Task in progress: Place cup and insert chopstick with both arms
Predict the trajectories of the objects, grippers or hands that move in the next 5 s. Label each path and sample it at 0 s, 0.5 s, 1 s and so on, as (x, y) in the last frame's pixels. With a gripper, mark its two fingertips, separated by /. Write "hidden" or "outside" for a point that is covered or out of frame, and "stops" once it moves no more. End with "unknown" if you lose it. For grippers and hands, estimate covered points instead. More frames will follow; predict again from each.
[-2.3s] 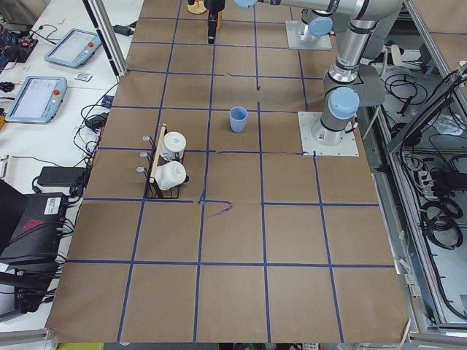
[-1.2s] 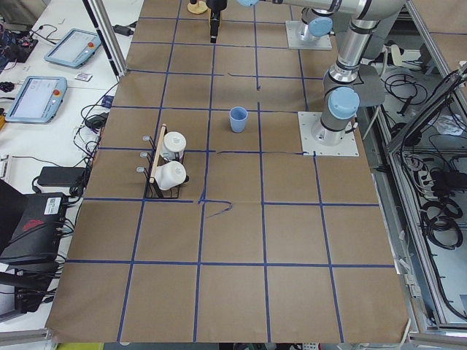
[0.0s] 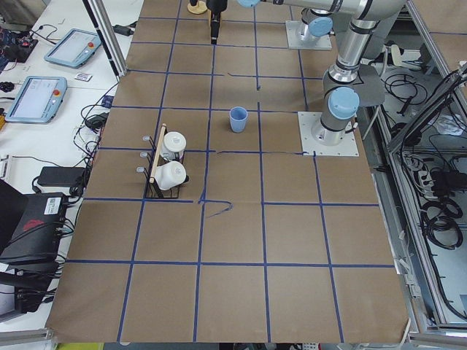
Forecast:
light blue cup: (238, 120) (238, 120) (238, 120) (238, 120) (237, 117) (230, 107) (220, 95) (201, 77) (188, 67) (181, 63) (178, 63)
robot's left gripper: (214, 45)/(214, 31) (220, 65)/(220, 51) (233, 101)/(232, 87) (240, 111)/(240, 99) (242, 110)/(242, 106) (235, 105)/(235, 105) (221, 83)/(221, 83) (201, 61)/(201, 61) (182, 54)/(182, 53) (182, 54)/(182, 54) (182, 55)/(181, 49)
robot's right gripper: outside outside outside outside (221, 6)/outside (224, 10)/outside (223, 6)/outside (222, 3)/outside (220, 3)/outside (219, 1)/outside outside

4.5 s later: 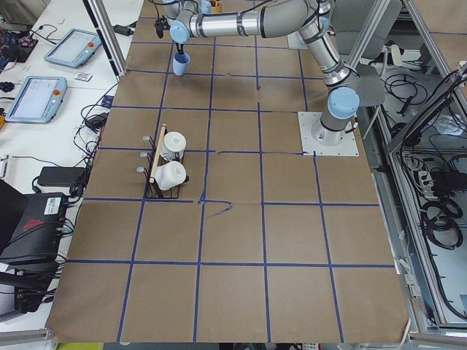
pink chopstick: hidden hidden hidden hidden hidden hidden hidden hidden (180, 40) (181, 48) (183, 51)
robot's left gripper: (182, 54)/(182, 54) (182, 56)/(181, 50) (188, 48)/(187, 34) (209, 32)/(207, 18) (226, 44)/(225, 28) (224, 47)/(226, 32) stops
robot's right gripper: (219, 1)/outside outside outside outside outside outside (186, 2)/(186, 2) (185, 17)/(185, 17) (182, 25)/(183, 24) (183, 33)/(184, 32) (181, 32)/(183, 29)

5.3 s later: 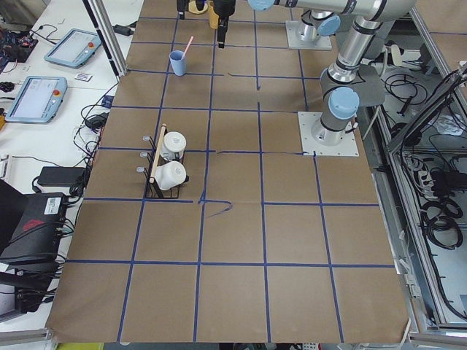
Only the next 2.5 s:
robot's right gripper: (183, 21)/(187, 13) outside outside outside outside outside

